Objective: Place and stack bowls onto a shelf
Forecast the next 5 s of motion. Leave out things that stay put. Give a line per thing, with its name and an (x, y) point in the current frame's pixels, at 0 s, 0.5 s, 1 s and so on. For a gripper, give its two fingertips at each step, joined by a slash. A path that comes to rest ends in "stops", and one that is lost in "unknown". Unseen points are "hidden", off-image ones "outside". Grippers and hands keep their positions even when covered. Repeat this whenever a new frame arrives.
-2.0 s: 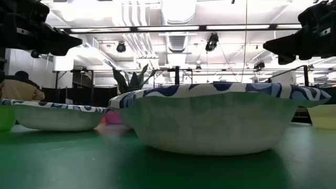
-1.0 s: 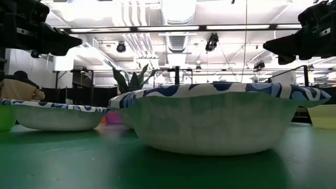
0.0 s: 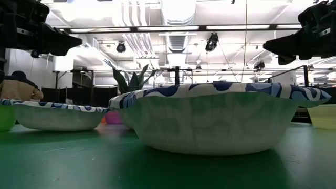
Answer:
white paper bowl: (147, 118) (147, 118) (147, 118) (147, 118) (147, 118) (147, 118) (147, 118) (147, 118) (147, 118) (147, 118) (166, 78)
robot's left gripper: (80, 43)/(80, 43) (80, 43)/(80, 43) (81, 29)/(81, 29) (78, 0)/(78, 0) (93, 10)/(93, 10) (114, 20)/(114, 20) (112, 56)/(112, 56) (131, 74)/(128, 72) (137, 106)/(128, 105) (133, 111)/(133, 111) (142, 64)/(142, 64)
robot's right gripper: (266, 55)/(264, 56) (266, 55)/(264, 56) (264, 34)/(262, 36) (265, 6)/(263, 9) (250, 3)/(248, 6) (244, 9)/(243, 12) (257, 46)/(257, 48) (275, 57)/(275, 59) (285, 38)/(284, 40) (289, 36)/(288, 39) (287, 30)/(285, 32)

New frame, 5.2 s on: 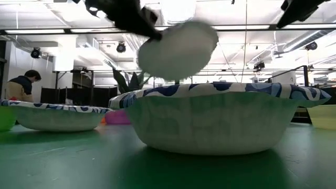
white paper bowl: (178, 51) (195, 61) (213, 71) hidden hidden hidden hidden hidden hidden hidden hidden
robot's left gripper: (164, 36)/(164, 36) (206, 34)/(206, 34) (214, 68)/(214, 68) (212, 79)/(213, 80) (208, 79)/(211, 82) (203, 57)/(204, 58) (165, 6)/(164, 3) outside outside outside outside
robot's right gripper: (281, 22)/(279, 24) outside outside outside outside outside outside outside (142, 15)/(143, 16) (119, 57)/(120, 57) (115, 99)/(117, 98)

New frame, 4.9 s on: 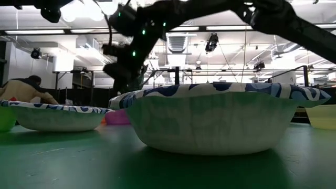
purple plastic bowl: (124, 116) (124, 116) (124, 116) (123, 112) (126, 89) (161, 73) (197, 56) (226, 44) hidden hidden hidden
robot's right gripper: (116, 93)/(117, 92) (116, 104)/(121, 102) (115, 115)/(119, 112) (115, 112)/(115, 112) (112, 68)/(112, 68) (161, 12)/(161, 12) (200, 21)/(200, 21) (225, 48)/(225, 48) (249, 84)/(249, 84) (247, 95)/(247, 95) (246, 97)/(246, 97)

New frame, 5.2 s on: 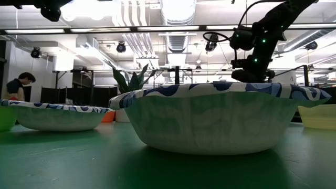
robot's left gripper: outside outside outside outside outside outside outside outside (114, 3)/(115, 2) (101, 70)/(102, 69) (96, 99)/(98, 101)
robot's right gripper: (245, 97)/(247, 96) (231, 85)/(232, 86) (232, 98)/(232, 98) (226, 101)/(226, 101) (211, 61)/(211, 61) (207, 54)/(207, 54) (208, 54)/(208, 54) (208, 54)/(208, 54) (212, 56)/(212, 56) (214, 58)/(214, 58) (216, 59)/(216, 59)

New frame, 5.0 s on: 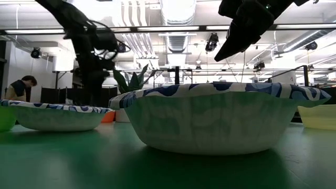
orange plastic bowl: (100, 115) (100, 115) (99, 115) (99, 111) (99, 88) (129, 40) (161, 10) (189, 18) (211, 40) (230, 56) (238, 67)
robot's left gripper: (96, 99)/(98, 101) (98, 109)/(99, 112) (96, 110)/(98, 113) (95, 112)/(95, 112) (90, 89)/(90, 89) (129, 17)/(129, 17) outside (190, 7)/(190, 7) (214, 35)/(214, 35) (234, 49)/(234, 49) (242, 61)/(242, 61)
robot's right gripper: (216, 59)/(216, 59) (216, 59)/(216, 59) (216, 59)/(216, 59) (216, 59)/(216, 59) (224, 58)/(224, 58) (243, 18)/(243, 18) outside outside outside outside outside

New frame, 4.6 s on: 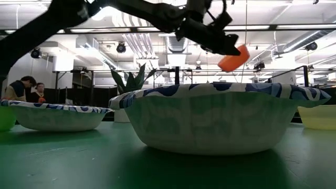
orange plastic bowl: (234, 59) (238, 69) (241, 71) (244, 72) (247, 73) (248, 80) hidden hidden hidden hidden hidden
robot's left gripper: (238, 52)/(238, 52) (242, 62)/(242, 62) (245, 66)/(245, 66) (246, 74)/(246, 74) (250, 65)/(250, 65) (249, 66)/(250, 66) (248, 66)/(251, 66) (228, 25)/(229, 24) outside outside outside
robot's right gripper: outside outside outside outside outside outside outside outside outside outside (270, 42)/(270, 42)

